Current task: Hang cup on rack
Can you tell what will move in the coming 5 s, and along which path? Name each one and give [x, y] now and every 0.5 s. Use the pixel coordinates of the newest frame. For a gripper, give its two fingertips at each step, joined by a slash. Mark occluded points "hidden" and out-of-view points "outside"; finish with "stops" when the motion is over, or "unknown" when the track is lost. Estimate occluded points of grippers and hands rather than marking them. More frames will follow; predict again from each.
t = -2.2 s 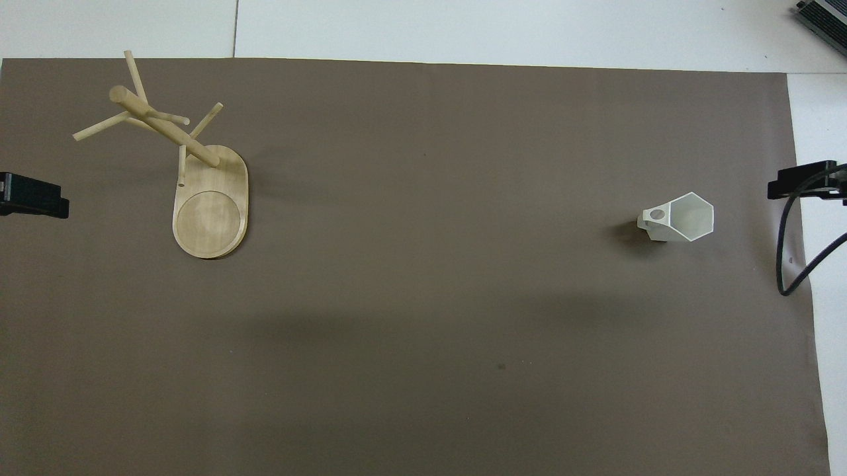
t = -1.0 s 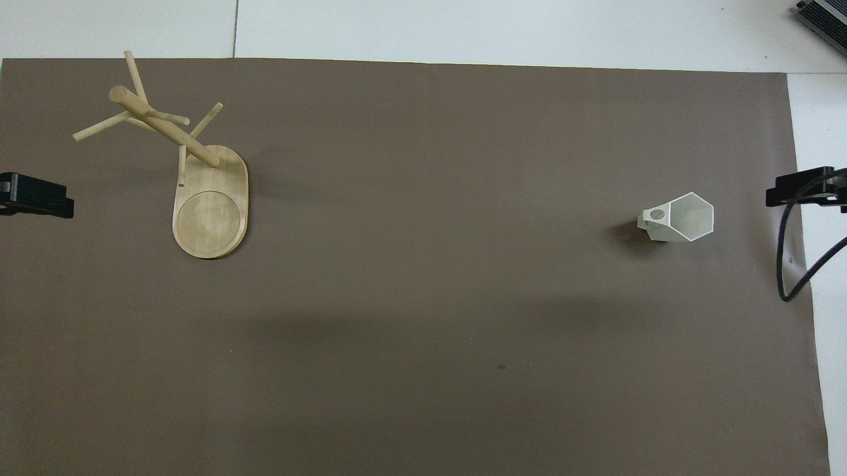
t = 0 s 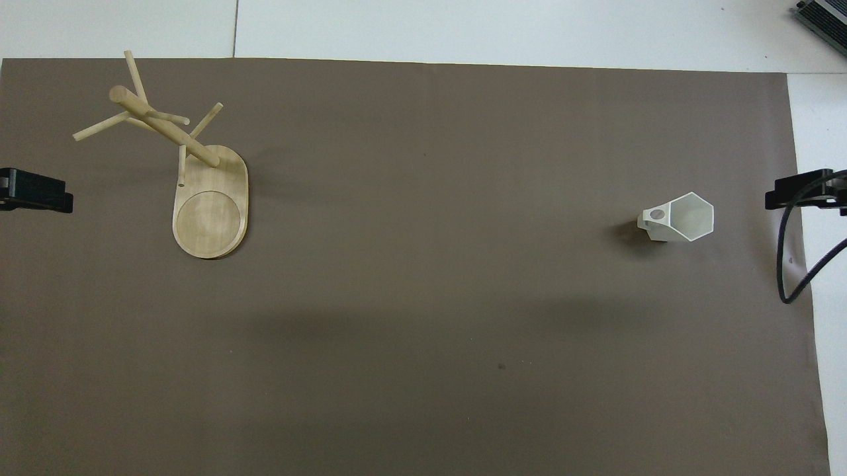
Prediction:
white faceted cup: [678, 218] [678, 218] [678, 218] [678, 218] [678, 218] [677, 218] [677, 212] [679, 200] [673, 192] [637, 174] [547, 161]
robot's left gripper: [63, 203]/outside [63, 200]/outside [63, 199]/outside [63, 199]/outside [64, 199]/outside [73, 200]/outside [80, 202]/outside [83, 203]/[3, 202] [94, 215]/[16, 214] [103, 232]/[26, 231] [124, 220]/[50, 217]
robot's right gripper: [842, 207]/[772, 201] [838, 197]/[769, 192] [805, 187]/[743, 190] [758, 189]/[706, 194] [736, 198]/[690, 203] [721, 204]/[685, 207] [708, 205]/[695, 206] [705, 204]/[702, 204] [703, 194]/[700, 194] [668, 178]/[665, 178] [571, 165]/[569, 165]

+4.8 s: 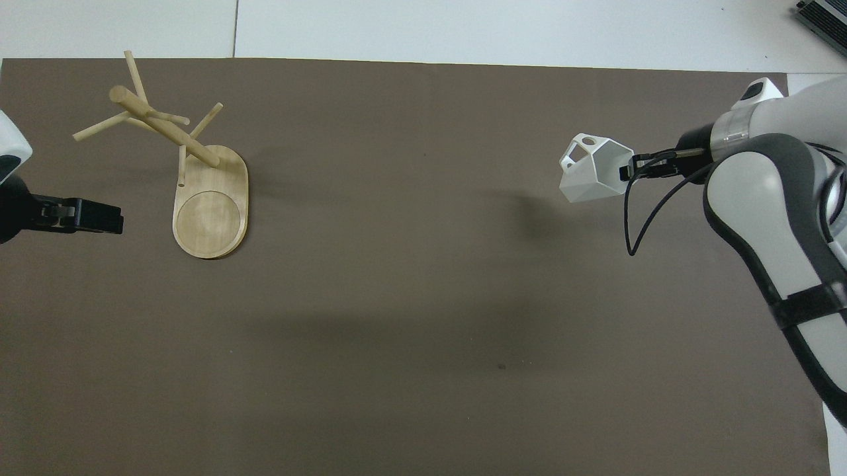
white faceted cup: [597, 168] [492, 154] [425, 150] [376, 190] [345, 193] [309, 199] [273, 211] stops
robot's left gripper: [112, 224]/[36, 222] [134, 218]/[63, 218] [156, 207]/[94, 227] [168, 196]/[110, 223] [183, 204]/[122, 208] [179, 205]/[126, 173] [186, 207]/[148, 155] [180, 221]/[161, 152] [190, 250]/[181, 180] [234, 255]/[221, 187] [255, 249]/[241, 182]
robot's right gripper: [624, 174]/[622, 174] [519, 156]/[517, 157] [456, 146]/[454, 147] [404, 176]/[402, 178] [379, 176]/[378, 179] [343, 182]/[341, 184] [310, 197]/[308, 200] stops

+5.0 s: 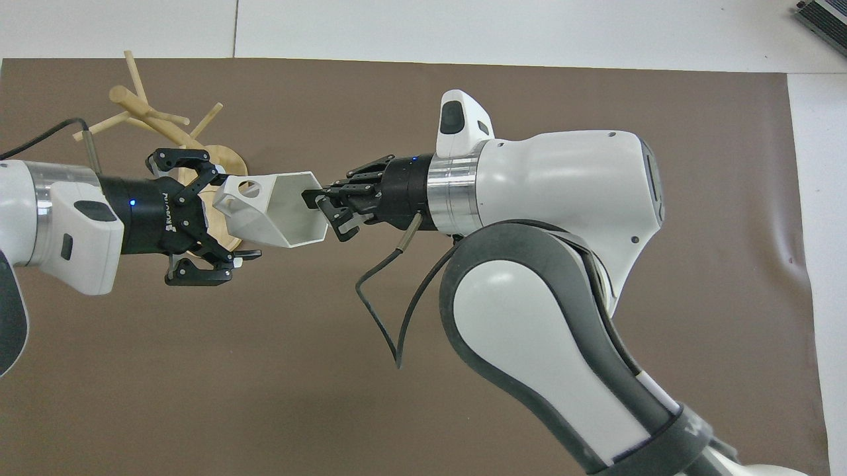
white faceted cup: [274, 209] [274, 209] [278, 205] [279, 202] [280, 199] [281, 198] [282, 198] [288, 194] [285, 194] [276, 192] [249, 182]
robot's left gripper: [255, 250]/[241, 182] [266, 246]/[252, 180] [272, 245]/[258, 179] [275, 244]/[260, 178] [278, 241]/[263, 174] [279, 234]/[268, 180] [279, 234]/[267, 180] [280, 236]/[269, 182] [277, 237]/[266, 183] [270, 236]/[258, 182] [244, 227]/[229, 175]
robot's right gripper: [311, 196]/[309, 198] [312, 195]/[310, 198] [316, 192]/[313, 194] [317, 190]/[315, 192] [321, 187]/[318, 189] [322, 186]/[319, 188] [321, 186]/[319, 188] [337, 175]/[307, 200] [373, 154]/[329, 185] [494, 107]/[452, 135] [596, 152]/[545, 175]

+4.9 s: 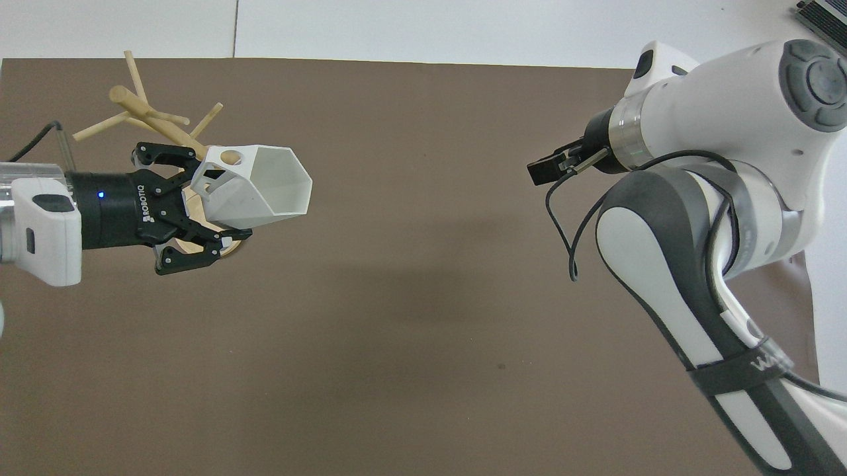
white faceted cup: [254, 185] [227, 167] [212, 153] [218, 150] [223, 148] [222, 145] [217, 138] [209, 132] [201, 129] [190, 128] [186, 128]
robot's left gripper: [249, 230]/[236, 178] [226, 212]/[203, 167] [213, 194]/[180, 156] [218, 192]/[181, 159] [233, 186]/[195, 160] [237, 183]/[198, 162] [233, 174]/[194, 156] [227, 168]/[187, 150] [221, 165]/[181, 150] [206, 164]/[166, 150] [202, 164]/[162, 151]
robot's right gripper: [580, 143]/[532, 168] [663, 192]/[604, 204] [732, 198]/[667, 205] [793, 214]/[722, 214] [796, 247]/[725, 245] [789, 258]/[722, 252] [809, 246]/[739, 240] [810, 234]/[739, 228] stops

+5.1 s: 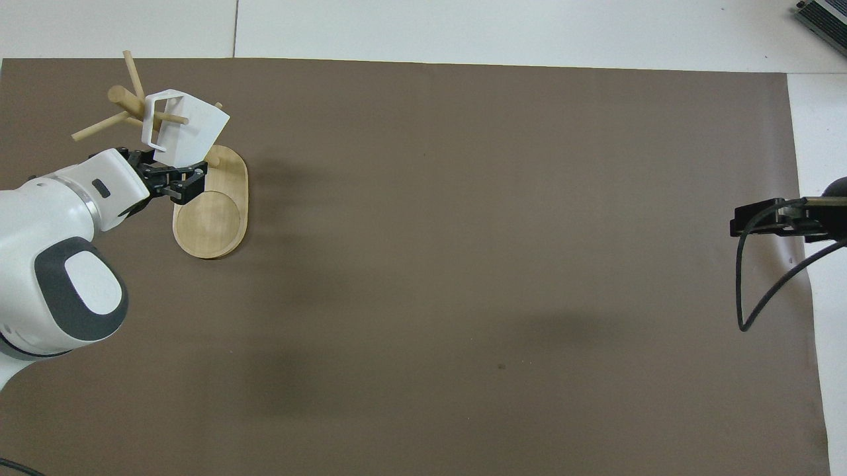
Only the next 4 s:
robot's left gripper: [202, 164]/[162, 151] [197, 164]/[144, 146] [151, 165]/[96, 141] [91, 209]/[26, 190] [88, 242]/[20, 228] [79, 250]/[9, 236] [73, 248]/[2, 234] [62, 243]/outside [53, 234]/outside

